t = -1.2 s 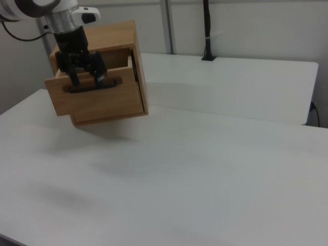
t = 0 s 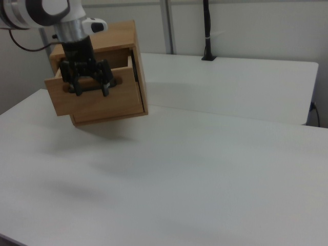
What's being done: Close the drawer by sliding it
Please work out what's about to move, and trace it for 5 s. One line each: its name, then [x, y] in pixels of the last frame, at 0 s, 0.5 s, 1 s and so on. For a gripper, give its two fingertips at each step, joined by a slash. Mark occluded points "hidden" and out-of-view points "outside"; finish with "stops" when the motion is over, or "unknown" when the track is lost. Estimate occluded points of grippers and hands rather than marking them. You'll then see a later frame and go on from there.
wooden drawer with black handle: [93, 84] [93, 84] [94, 81] [94, 77] [95, 74] [95, 72] stops
gripper: [106, 95]/[81, 95] [104, 100]/[93, 100] [98, 94]/[98, 94] [100, 88]/[100, 88] [102, 76]/[102, 76] [104, 69]/[104, 69] [100, 65]/[100, 65] [98, 64]/[98, 64] [100, 71]/[100, 69] [85, 85]/[78, 78] [91, 87]/[74, 82]

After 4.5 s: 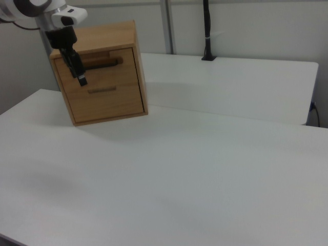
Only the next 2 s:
gripper: [85, 85]/[79, 77] [90, 87]/[74, 82] [104, 88]/[81, 86] [105, 87]/[82, 83] unknown

